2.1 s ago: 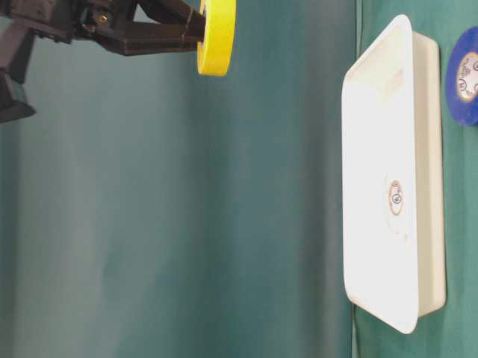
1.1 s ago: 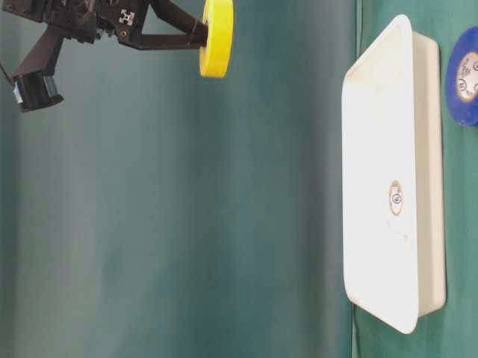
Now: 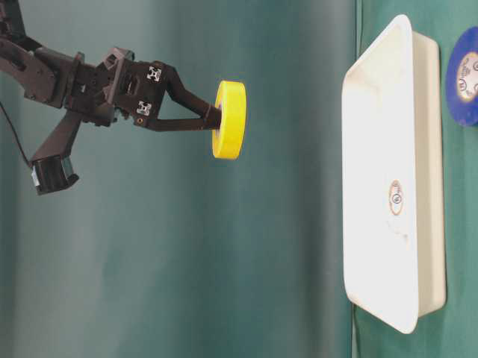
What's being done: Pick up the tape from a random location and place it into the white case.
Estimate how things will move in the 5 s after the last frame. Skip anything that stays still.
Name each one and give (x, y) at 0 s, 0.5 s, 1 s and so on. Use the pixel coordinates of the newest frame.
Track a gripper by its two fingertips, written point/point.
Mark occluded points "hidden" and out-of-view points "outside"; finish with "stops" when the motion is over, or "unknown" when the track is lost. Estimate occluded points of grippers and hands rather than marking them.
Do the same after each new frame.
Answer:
yellow tape roll: (229, 120) (256, 127) (293, 129) (345, 126) (380, 124) (391, 124) (400, 124) stops
right gripper: (238, 123)/(238, 119) (264, 130)/(264, 126) (300, 132)/(299, 129) (351, 129)/(350, 126) (381, 126)/(380, 123) (381, 125)/(381, 122) (366, 122)/(367, 119) (295, 112)/(296, 109) (225, 102)/(226, 99) (221, 124)/(227, 117) (207, 137)/(218, 122)

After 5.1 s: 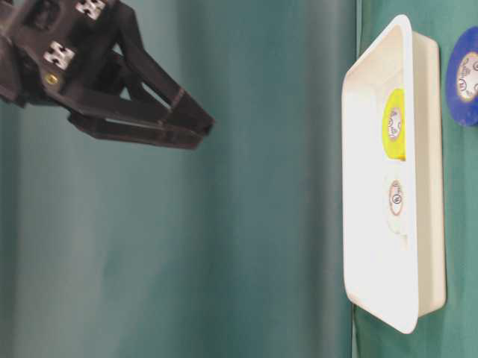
right gripper: (204, 139)/(216, 123) (124, 34)/(132, 31) outside outside outside outside outside outside outside outside outside

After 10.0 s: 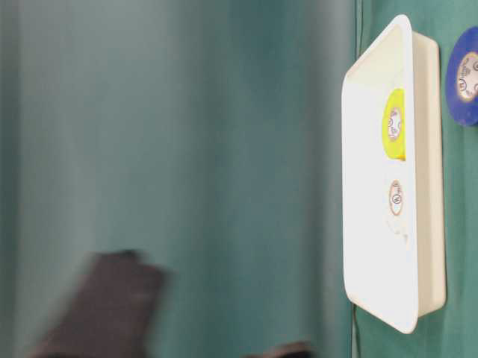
black tape roll: hidden hidden hidden hidden hidden hidden (144, 289) (151, 286) (152, 282) (161, 274) (181, 234)
left gripper: outside outside outside outside outside outside (160, 285)/(158, 279) (165, 284)/(164, 279) (166, 280)/(164, 275) (175, 273)/(173, 269) (194, 234)/(191, 230)

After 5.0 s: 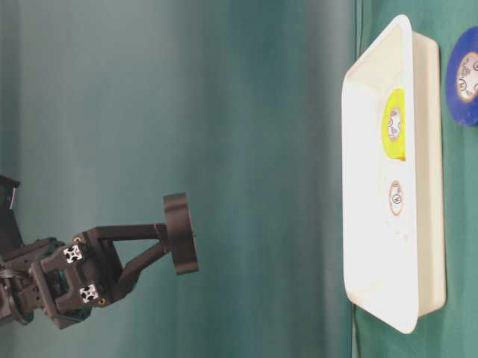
black tape roll: (181, 233) (206, 241) (290, 247) (363, 250) (380, 255) (397, 260) (408, 263) stops
left gripper: (193, 234)/(191, 230) (218, 242)/(216, 237) (301, 247)/(299, 244) (371, 249)/(369, 246) (377, 252)/(374, 248) (382, 255)/(379, 250) (386, 254)/(383, 249) (344, 253)/(341, 248) (282, 251)/(279, 246) (233, 251)/(230, 244) (230, 259)/(225, 248)

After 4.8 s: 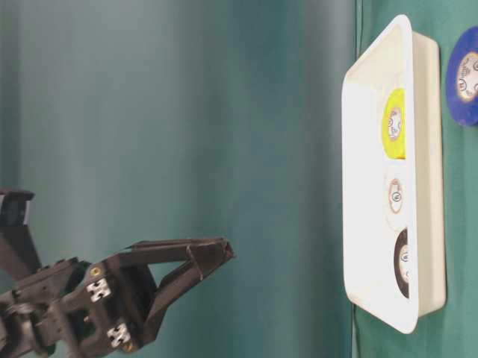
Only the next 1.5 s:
left gripper: (235, 255)/(229, 246) (223, 266)/(218, 250) (176, 309)/(179, 283) outside

